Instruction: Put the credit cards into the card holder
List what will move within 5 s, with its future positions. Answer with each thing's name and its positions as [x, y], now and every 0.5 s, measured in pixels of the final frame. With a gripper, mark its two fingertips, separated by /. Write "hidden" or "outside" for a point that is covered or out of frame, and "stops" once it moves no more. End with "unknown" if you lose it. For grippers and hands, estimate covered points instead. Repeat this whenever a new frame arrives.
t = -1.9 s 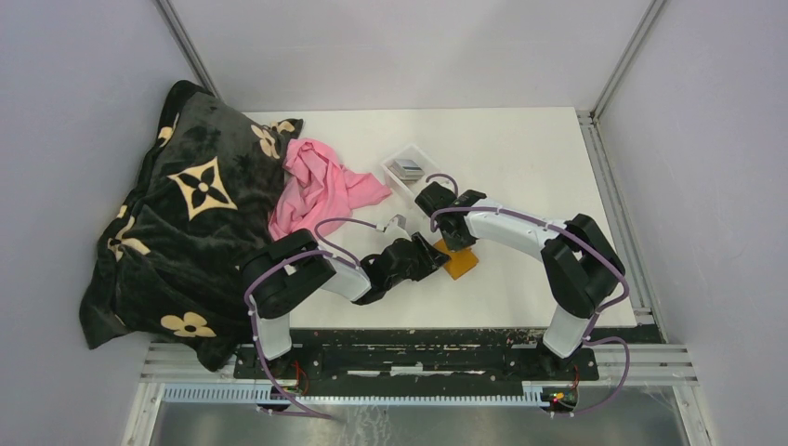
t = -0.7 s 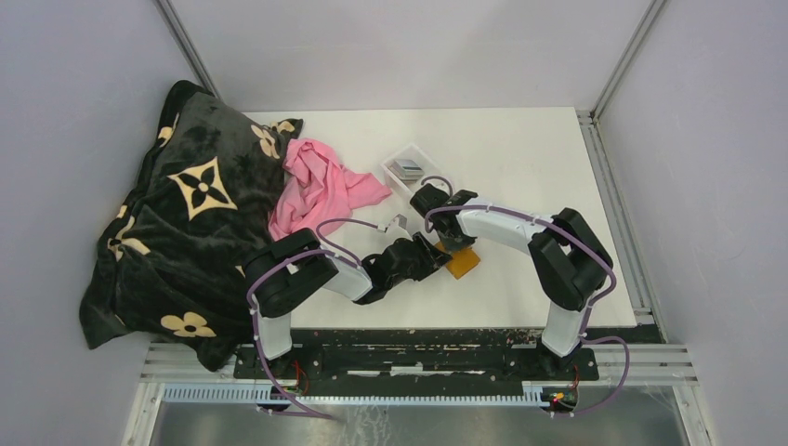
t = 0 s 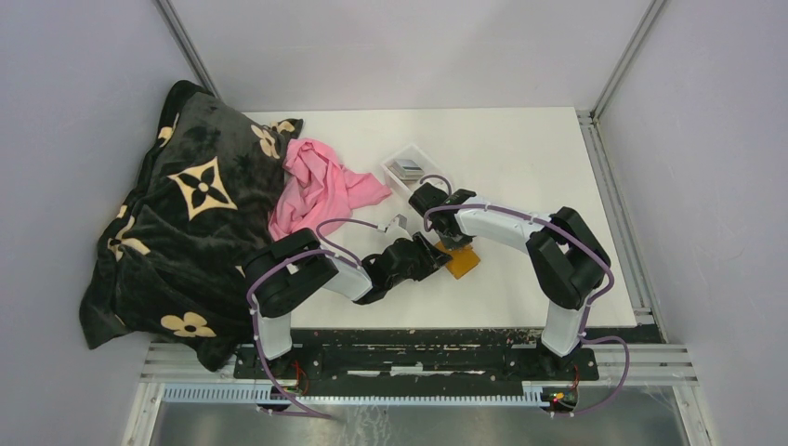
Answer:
orange card holder: [458, 257] [458, 257] [460, 256] [461, 256] [462, 256] [462, 254] [462, 251] [464, 248] [465, 244] [467, 241] [464, 232]
robot's left gripper: [441, 263]/[450, 257] [441, 263]/[450, 258] [444, 262]/[453, 256] [444, 262]/[453, 256] [445, 261]/[454, 255] [446, 260]/[455, 255] [449, 259]/[458, 253] [451, 259]/[460, 253] stops

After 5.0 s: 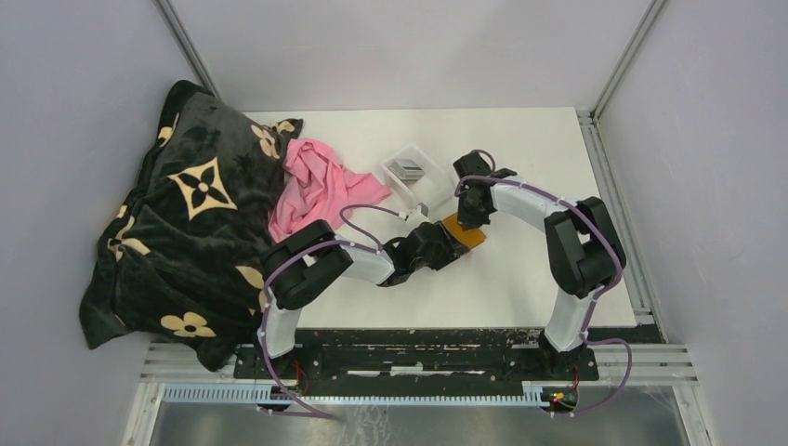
robot's left gripper: [455, 258]/[465, 253] [452, 261]/[462, 255] [441, 263]/[452, 257] [438, 264]/[449, 258] [425, 257]/[439, 251] [416, 252]/[431, 247] [414, 250]/[429, 245] [414, 249]/[429, 244] [416, 247]/[431, 242] [411, 244]/[427, 239] [368, 203]/[389, 196]
robot's right gripper: [466, 229]/[466, 229] [465, 227]/[465, 227] [465, 228]/[465, 228] [462, 230]/[462, 230] [458, 222]/[462, 224] [448, 209]/[452, 210] [462, 201]/[462, 201] [471, 211]/[471, 211] [469, 218]/[469, 218] [470, 197]/[471, 197] [504, 191]/[516, 192]

